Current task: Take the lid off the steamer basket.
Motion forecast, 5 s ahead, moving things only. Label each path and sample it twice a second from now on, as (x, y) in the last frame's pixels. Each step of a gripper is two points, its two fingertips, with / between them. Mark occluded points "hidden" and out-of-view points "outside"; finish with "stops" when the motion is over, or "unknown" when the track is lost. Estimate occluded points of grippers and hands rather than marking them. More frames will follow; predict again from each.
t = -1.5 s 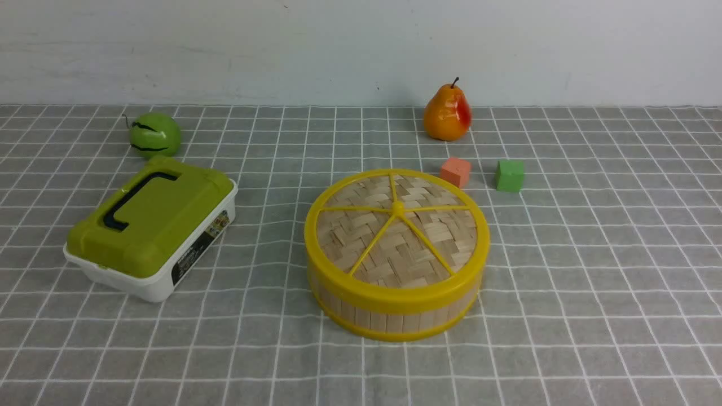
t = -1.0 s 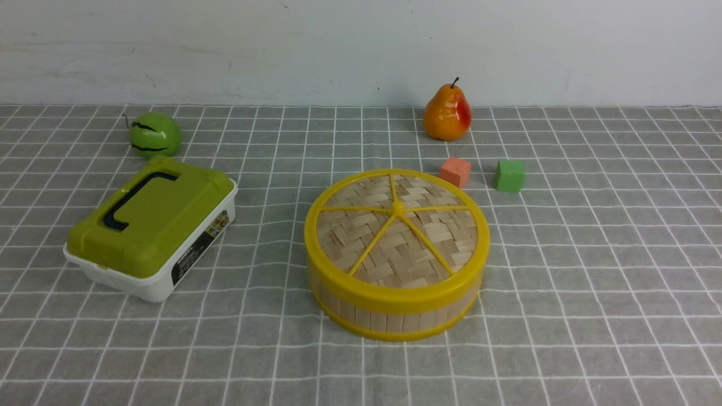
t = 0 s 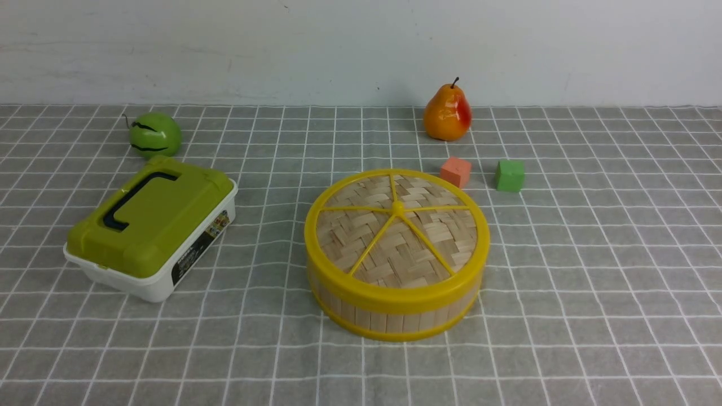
robot's right gripper: outside outside outside outside outside (652, 155)/(652, 154) (439, 173)/(443, 170) (381, 194)/(417, 173) (391, 214)/(410, 203) (387, 217)/(405, 207) (387, 211)/(395, 206)

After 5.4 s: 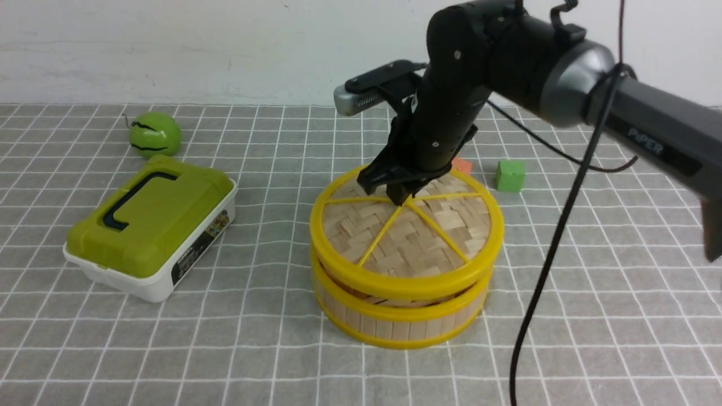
yellow-rimmed woven bamboo steamer lid: (406, 228) (558, 138) (628, 238) (613, 282) (607, 286) stops
robot's right gripper: (395, 195)/(403, 191) (523, 71)/(533, 66) (640, 222)/(649, 220) (604, 251)/(614, 249) (632, 174)/(677, 168) outside outside outside outside outside outside

